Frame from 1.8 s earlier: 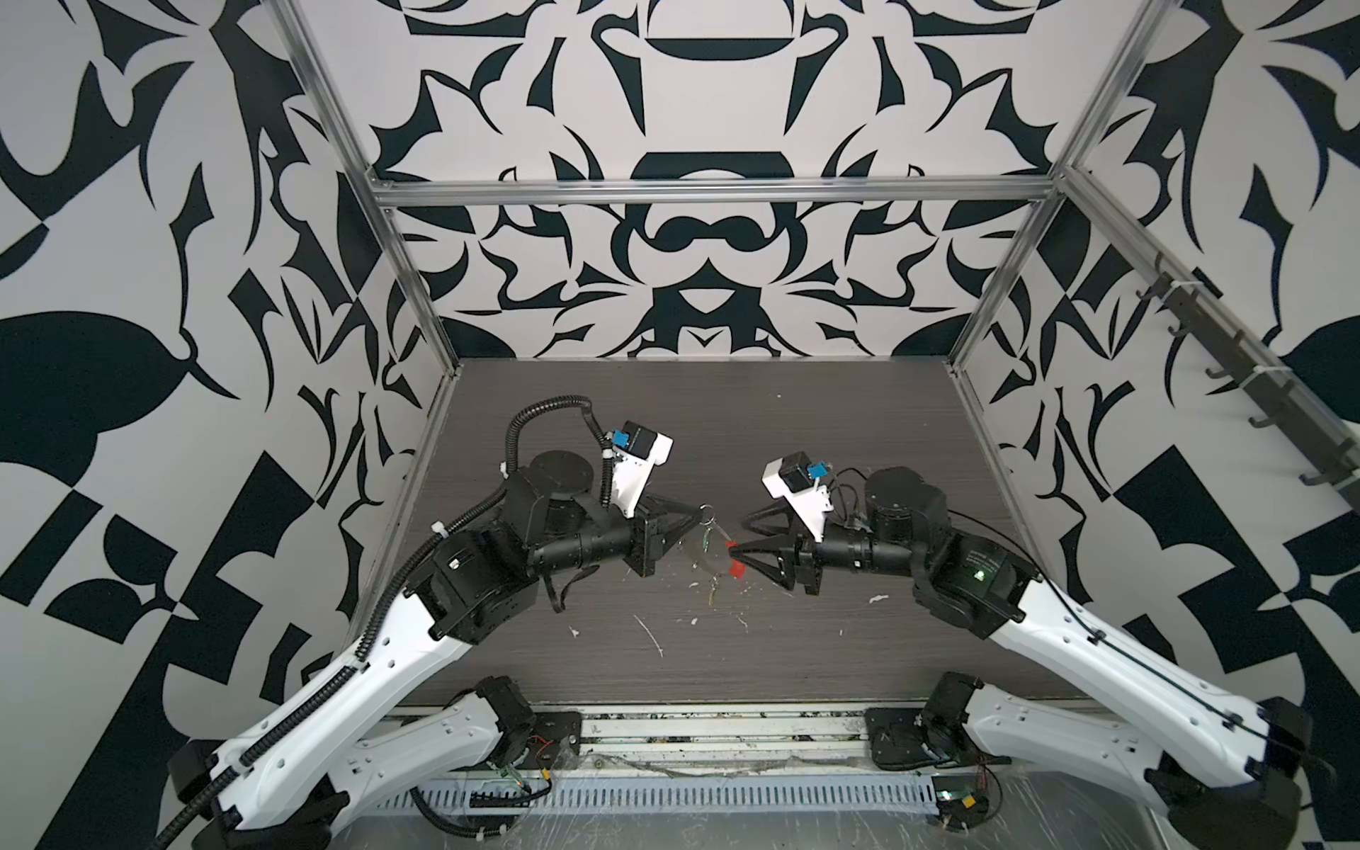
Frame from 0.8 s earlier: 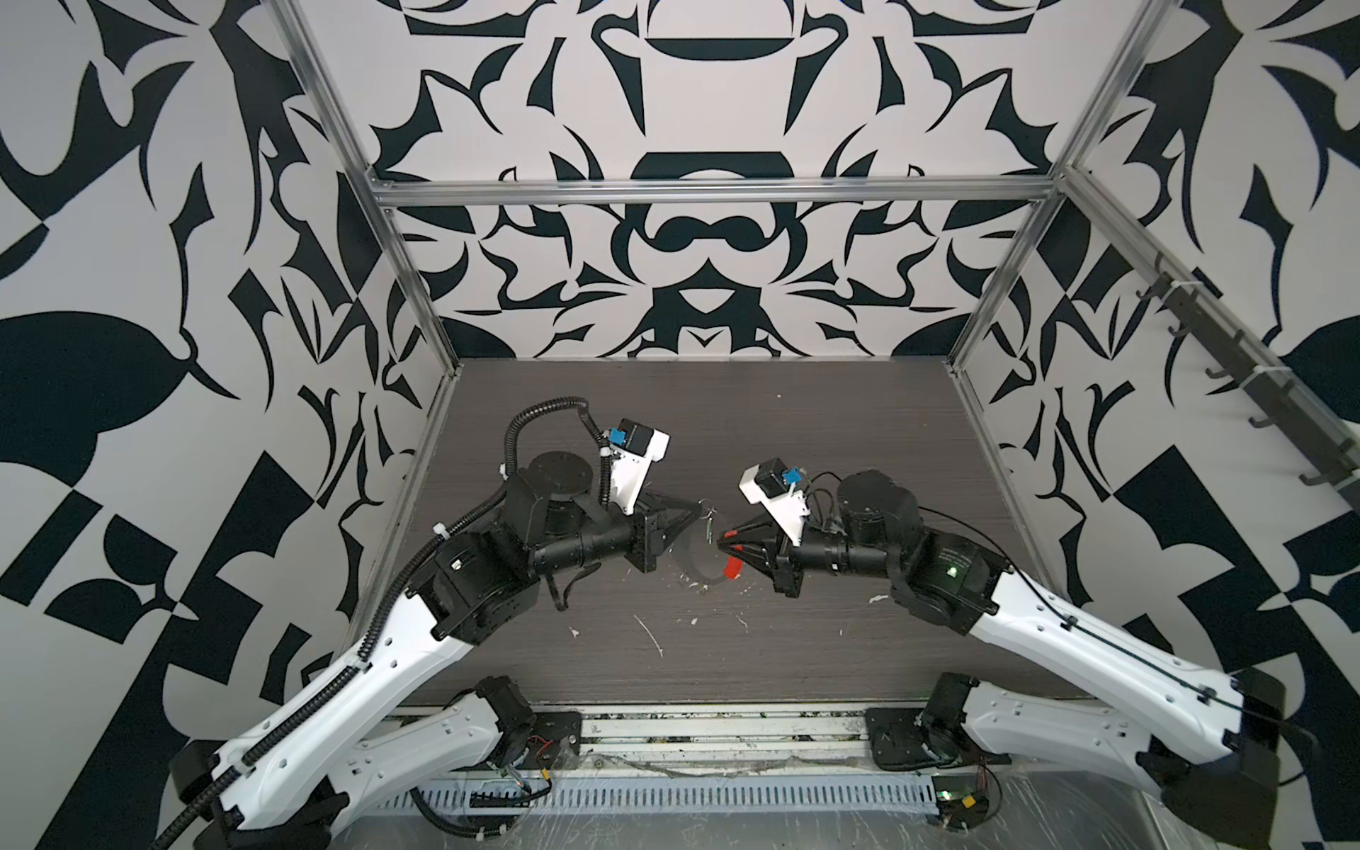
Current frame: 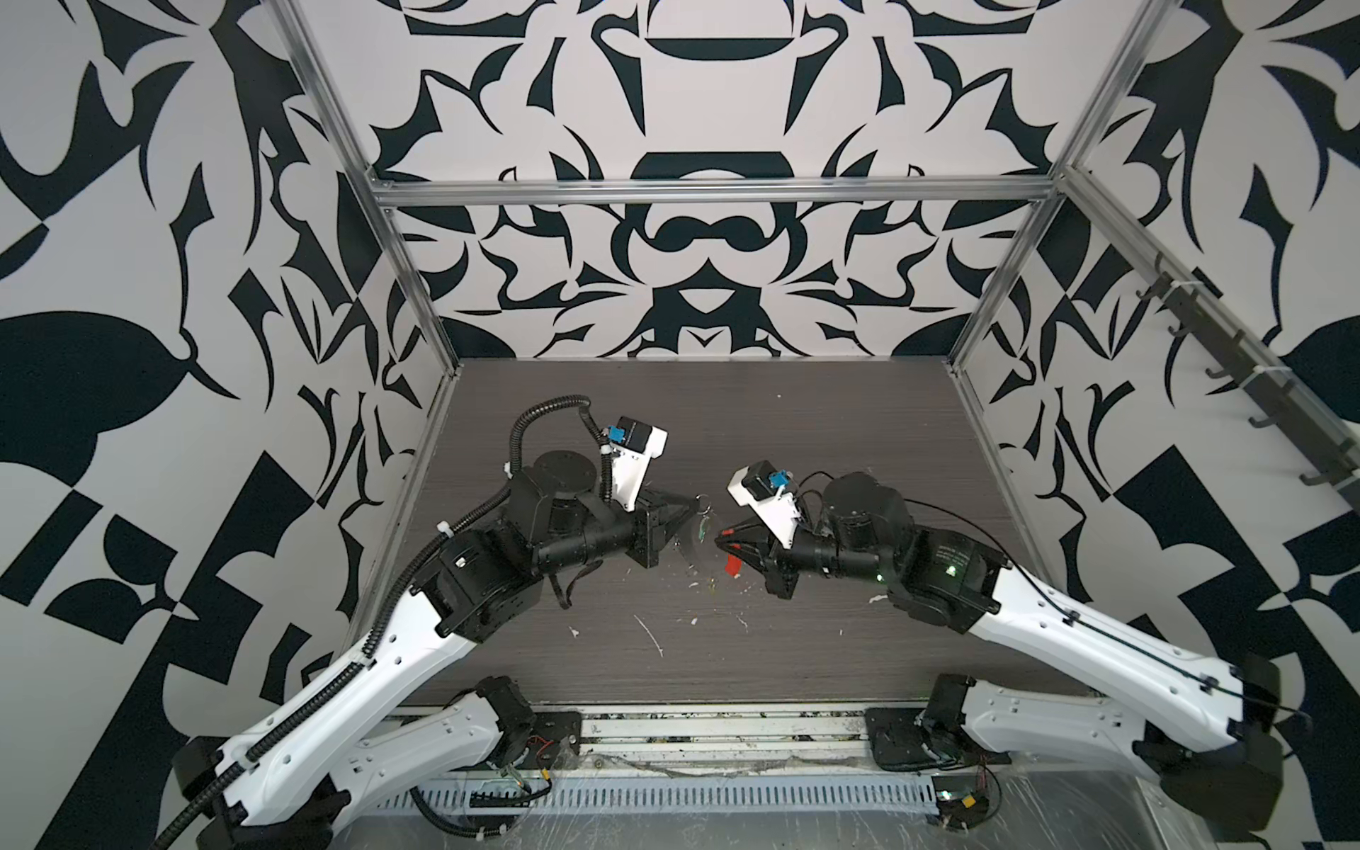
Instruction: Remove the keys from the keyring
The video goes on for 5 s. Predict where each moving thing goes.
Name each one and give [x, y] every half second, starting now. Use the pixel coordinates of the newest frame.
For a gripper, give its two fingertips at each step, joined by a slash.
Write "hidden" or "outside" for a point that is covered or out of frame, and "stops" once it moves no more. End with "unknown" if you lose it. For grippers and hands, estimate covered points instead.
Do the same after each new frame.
keyring with red grip and keys: [710, 546] [712, 544] [712, 538] [712, 541] [711, 559] [707, 570] [695, 582] [710, 601] [699, 567] [706, 586] [701, 599]
robot's left gripper: [698, 505]/[698, 505] [695, 503]/[696, 504] [691, 496]/[691, 496] [691, 494]/[692, 494] [693, 514]/[693, 514] [691, 515]/[691, 516] [695, 531]/[695, 531] stops
robot's right gripper: [716, 542]/[718, 539] [715, 543]/[717, 539] [717, 536]/[720, 533] [709, 537]/[712, 533] [697, 573]/[707, 548] [729, 570]/[738, 542] [721, 559]/[732, 530] [712, 556]/[723, 525] [702, 555]/[708, 536] [708, 538]/[711, 530] [706, 534]/[708, 526]

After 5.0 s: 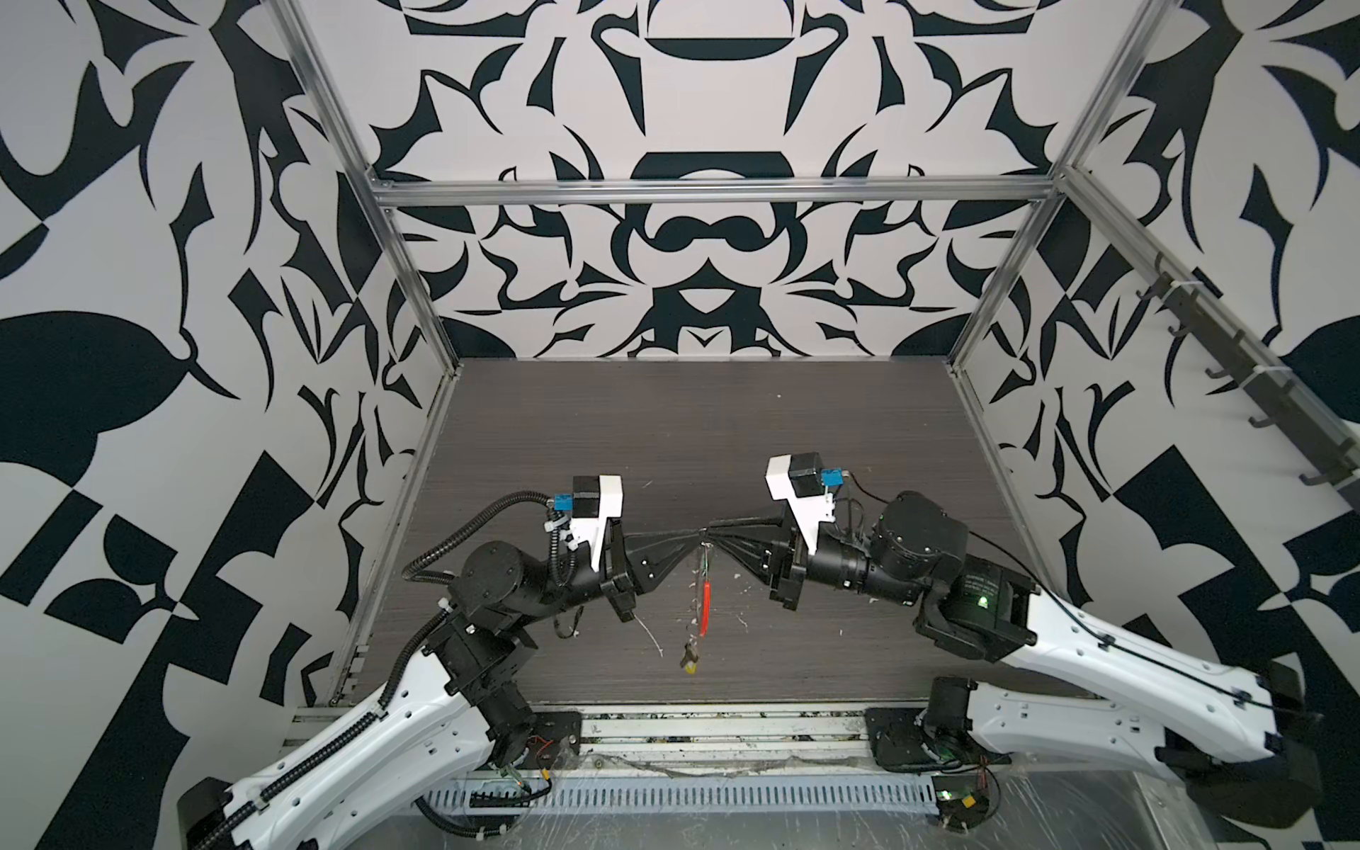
keyring with red grip and keys: [701, 599] [701, 592] [709, 587] [723, 558] [736, 577] [725, 592] [727, 595] [724, 583] [721, 559] stops
robot's left gripper: [699, 535]/[700, 536] [699, 535]/[699, 535] [696, 525]/[703, 547] [698, 525]/[708, 550] [720, 540]/[728, 556] [728, 544]/[732, 555] [730, 545]/[733, 552] [732, 543]/[732, 543] [719, 522]/[719, 522] stops
robot's right gripper: [706, 534]/[708, 526] [707, 531]/[707, 530] [718, 518]/[718, 517] [732, 517]/[733, 516] [733, 535]/[734, 535] [732, 544]/[732, 544] [731, 545]/[731, 544] [732, 537]/[732, 536] [746, 506]/[752, 489] [734, 512]/[738, 489] [717, 525]/[718, 505]

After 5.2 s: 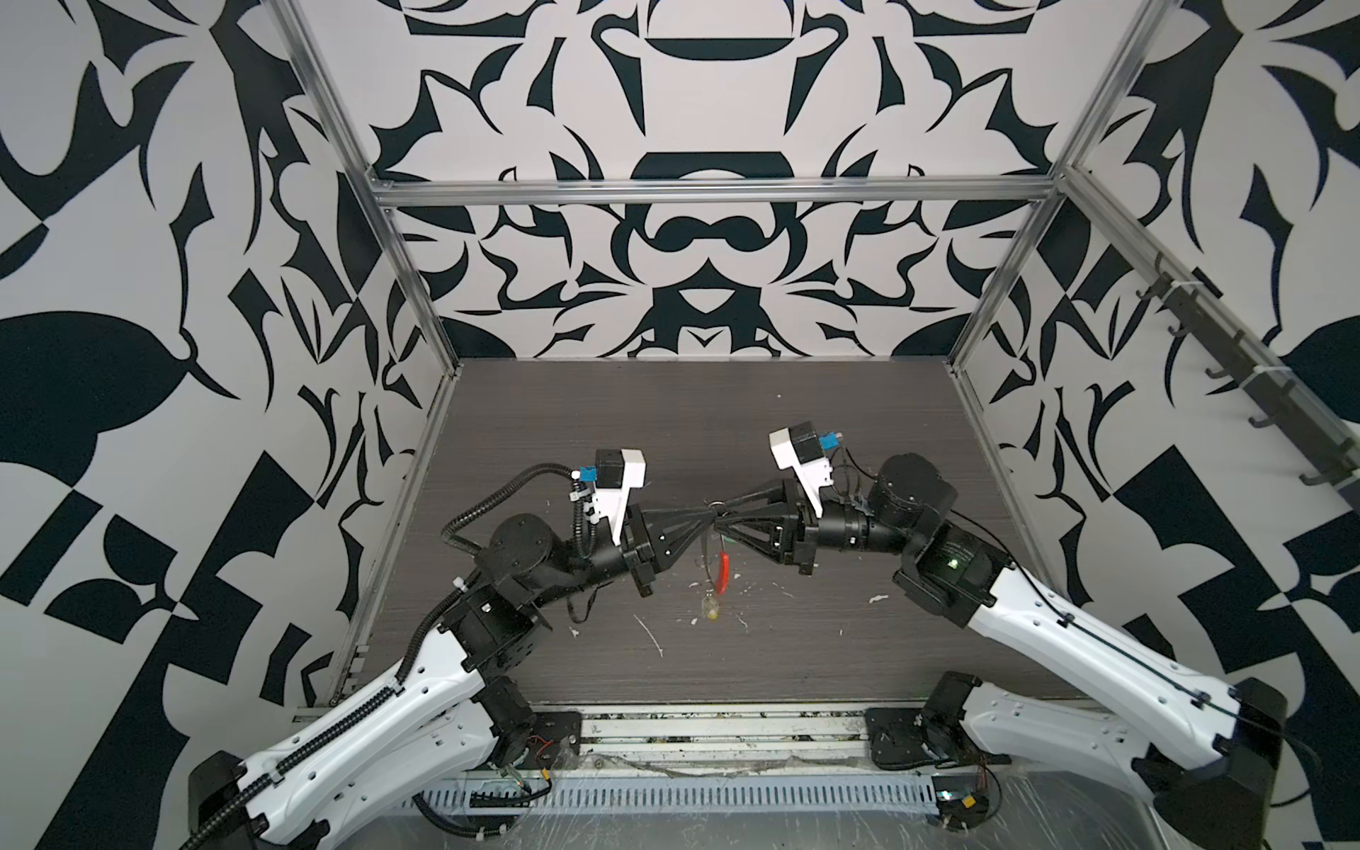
keyring with red grip and keys: [716, 563] [714, 546] [713, 531] [725, 554] [729, 572] [729, 574] [729, 574] [724, 575] [716, 578] [739, 582] [702, 578]
robot's left gripper: [713, 513]/[713, 513] [711, 510]/[711, 510] [706, 504]/[714, 518] [699, 513]/[710, 531] [707, 533]/[715, 546] [712, 541]/[718, 553] [720, 540]/[724, 547] [721, 539]/[724, 545] stops
robot's right gripper: [715, 525]/[715, 511] [715, 516]/[715, 513] [715, 518]/[716, 516] [724, 537]/[724, 535] [726, 556]/[726, 554] [725, 558]/[725, 555] [725, 556]/[725, 554] [724, 553]/[724, 551] [724, 549]/[724, 547] [726, 546]/[726, 525] [741, 553]/[743, 527]

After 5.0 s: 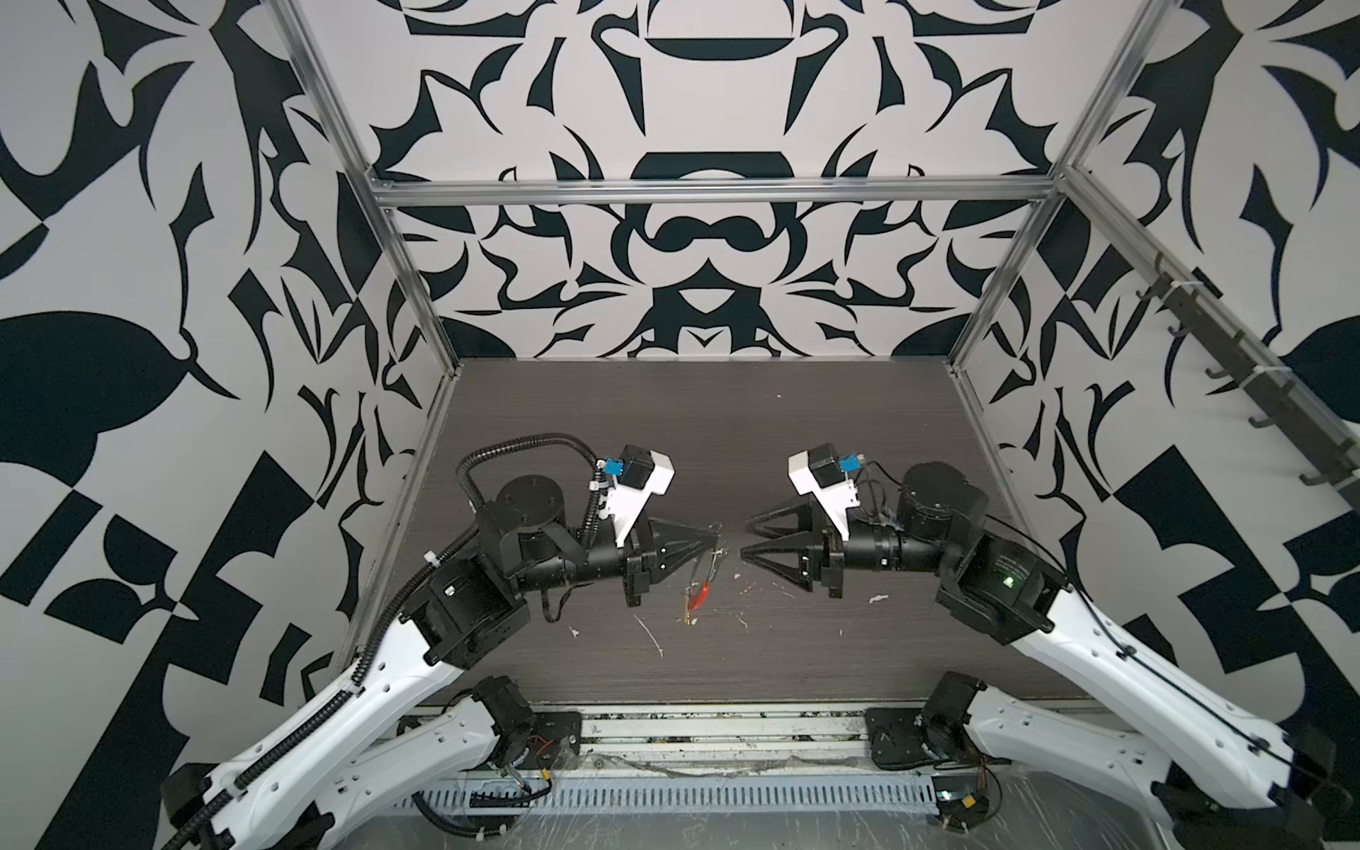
keyring with red grip and keys: [701, 578] [713, 580] [710, 565] [703, 545] [687, 558] [692, 592] [719, 585] [720, 580] [716, 579] [713, 581] [696, 586]
robot's right gripper: [742, 552]/[744, 526] [723, 568]/[725, 537] [703, 564]/[705, 537] [706, 562]/[708, 546] [709, 564]/[711, 546] [729, 579]/[732, 547] [714, 566]/[719, 539] [709, 560]/[713, 542] [700, 553]/[701, 551] [734, 565]/[740, 533] [713, 558]/[718, 526]

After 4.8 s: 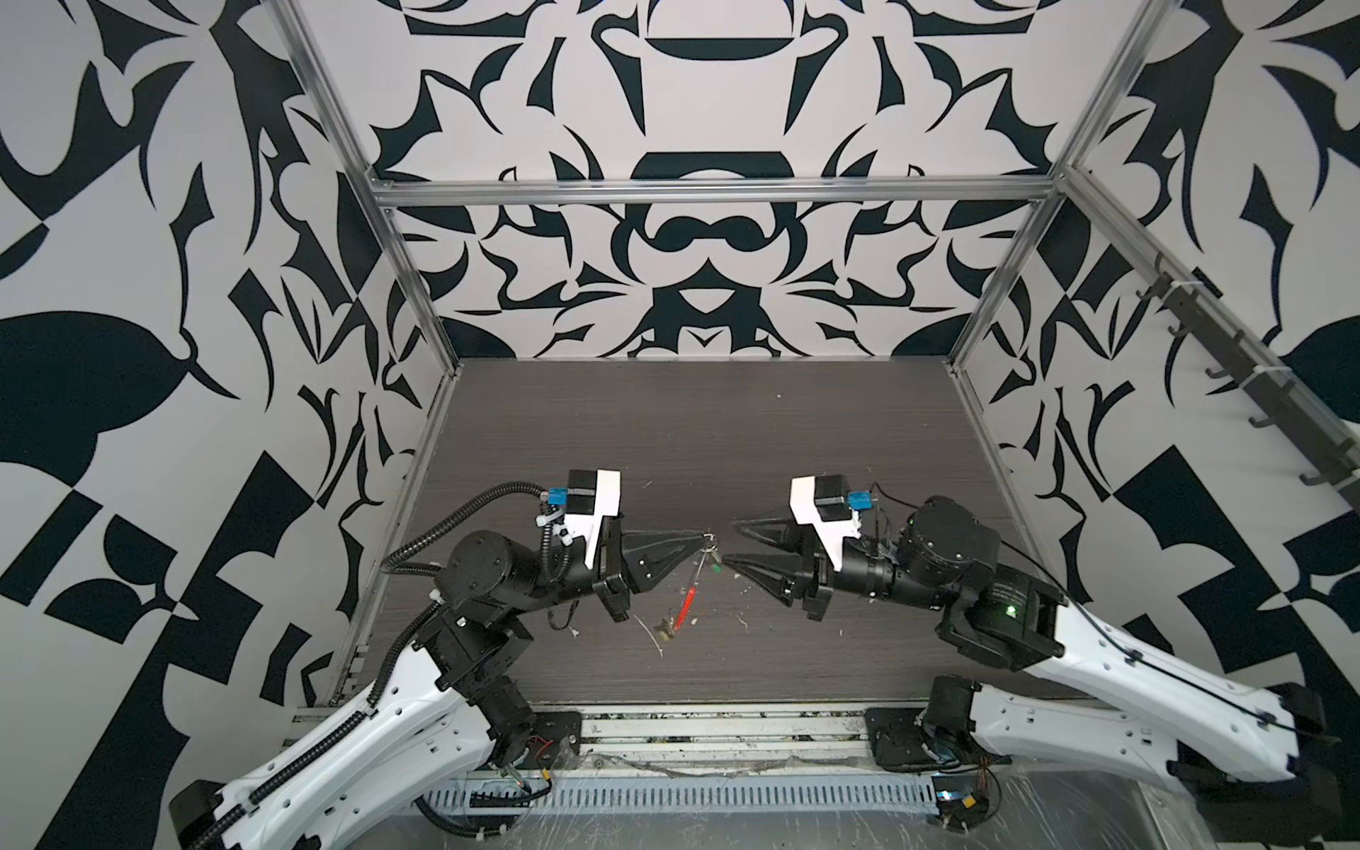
keyring with red grip and keys: [691, 586] [708, 584] [704, 582] [705, 582] [706, 587] [717, 578] [722, 591] [718, 584] [720, 583] [715, 577] [710, 572]

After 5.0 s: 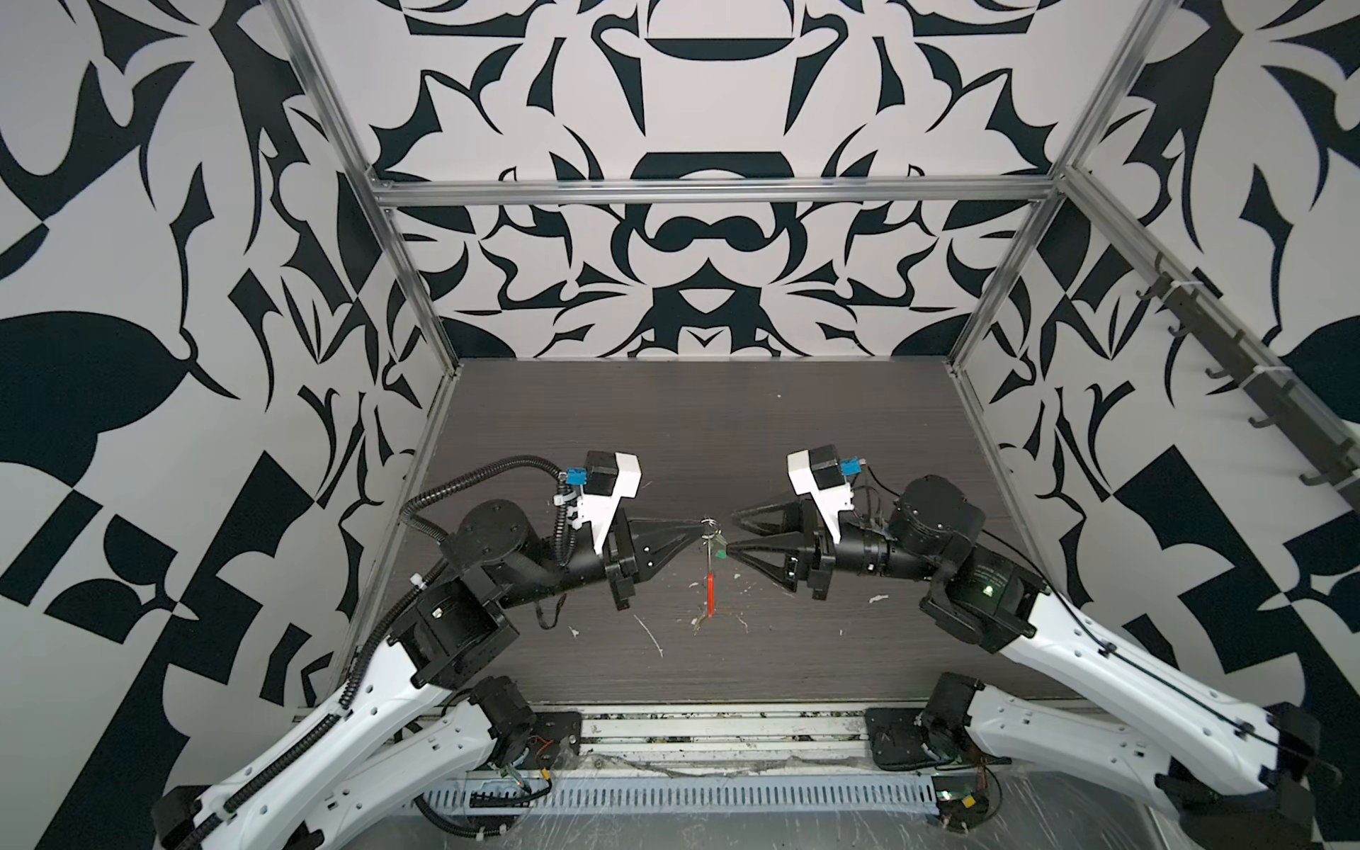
keyring with red grip and keys: [710, 572] [706, 559] [703, 568] [677, 571] [681, 569] [706, 576] [694, 577] [700, 579] [727, 580] [737, 597] [735, 601]
robot's left gripper: [703, 527]/[703, 528] [702, 518]/[702, 518] [698, 517]/[698, 518] [699, 521]/[699, 522] [694, 525]/[694, 525] [698, 530]/[698, 531] [699, 534]/[699, 535] [698, 530]/[703, 547] [704, 533]/[710, 550] [714, 550]/[719, 564] [722, 560]/[722, 560]
robot's right gripper: [728, 548]/[729, 520] [715, 547]/[717, 528] [712, 543]/[713, 541] [693, 556]/[694, 554] [734, 575]/[738, 545] [703, 556]/[709, 526] [705, 543]/[706, 534] [709, 540]/[709, 538] [730, 535]/[730, 534] [727, 559]/[727, 558] [727, 562]/[727, 561]

